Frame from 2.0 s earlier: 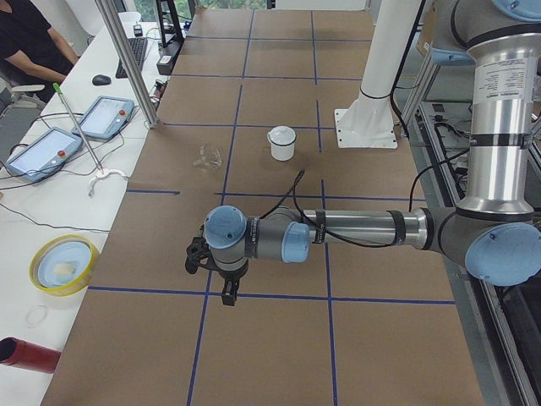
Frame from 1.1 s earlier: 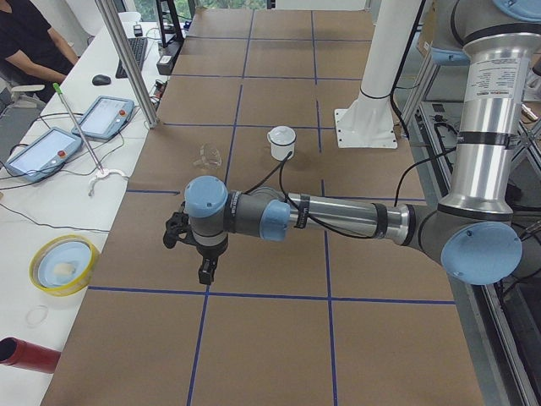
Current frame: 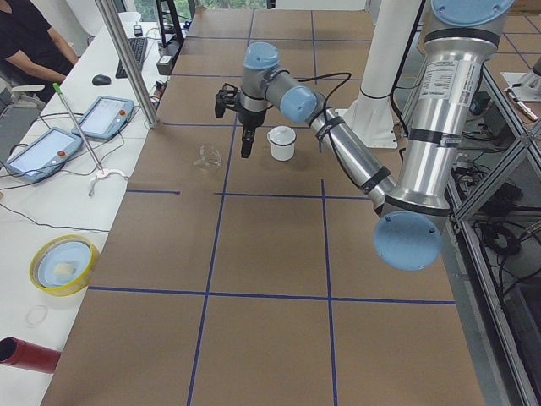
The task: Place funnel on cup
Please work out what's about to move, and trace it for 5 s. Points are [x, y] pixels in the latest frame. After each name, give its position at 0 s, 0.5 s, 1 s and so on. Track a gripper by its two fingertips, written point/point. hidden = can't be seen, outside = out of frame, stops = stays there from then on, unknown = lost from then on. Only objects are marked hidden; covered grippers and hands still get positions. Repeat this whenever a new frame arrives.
robot's left gripper: [243, 158]/[247, 138] [271, 136]/[272, 118] [280, 125]/[280, 110] [278, 133]/[278, 118] [278, 136]/[277, 124] [279, 137]/[279, 126] [281, 136]/[280, 126] [282, 136]/[282, 126] [284, 136]/[284, 127] [285, 132]/[285, 127] [282, 124]/[282, 118]

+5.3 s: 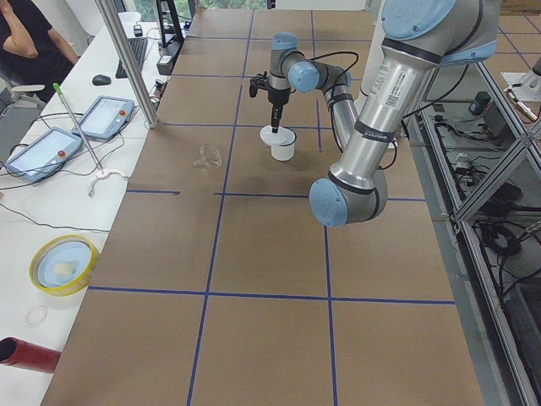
white round lid: [273, 135] [268, 153] [262, 172] [261, 177] stops
robot's left gripper: [275, 133]/[276, 127] [267, 158]/[268, 153] [263, 173]/[264, 167] [261, 177]/[264, 166] [250, 166]/[250, 149] [235, 148]/[225, 132] [228, 154]/[214, 139] [226, 155]/[212, 140] [218, 155]/[205, 139] [212, 158]/[200, 143] [205, 152]/[200, 146]

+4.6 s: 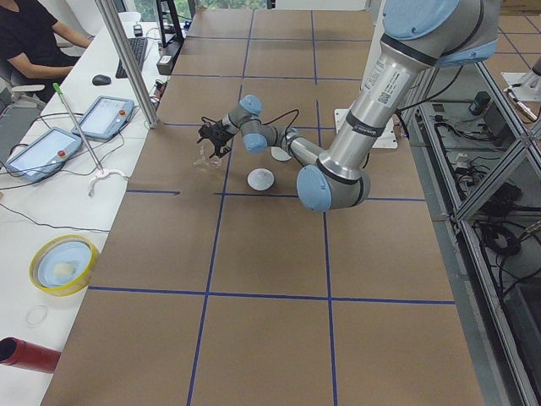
clear funnel: [209, 157] [207, 152] [205, 146] [227, 134] [248, 123] [267, 118] [278, 122] [282, 129] [282, 131] stops
robot's left gripper: [211, 158]/[200, 143] [202, 148]/[200, 145] [198, 135]/[198, 134] [212, 121]/[212, 120] [238, 112]/[238, 111] [267, 109]/[267, 108] [276, 114]/[276, 113] [281, 120]/[280, 120] [282, 124]/[281, 120] [278, 120]/[276, 107] [247, 118]/[249, 102]

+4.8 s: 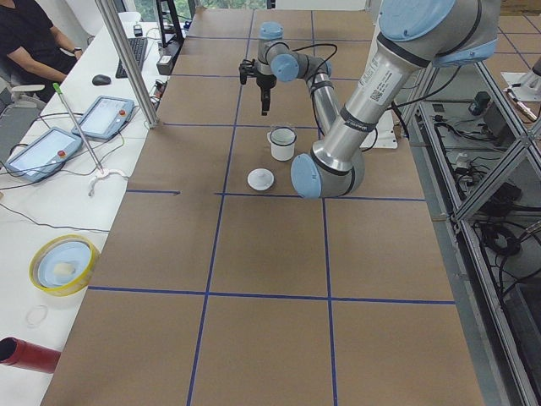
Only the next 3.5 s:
robot's left gripper: [264, 116]/[264, 101] [230, 132]/[234, 115] [203, 188]/[215, 168] [217, 271]/[230, 243] [229, 295]/[239, 264] [232, 304]/[241, 273] stops

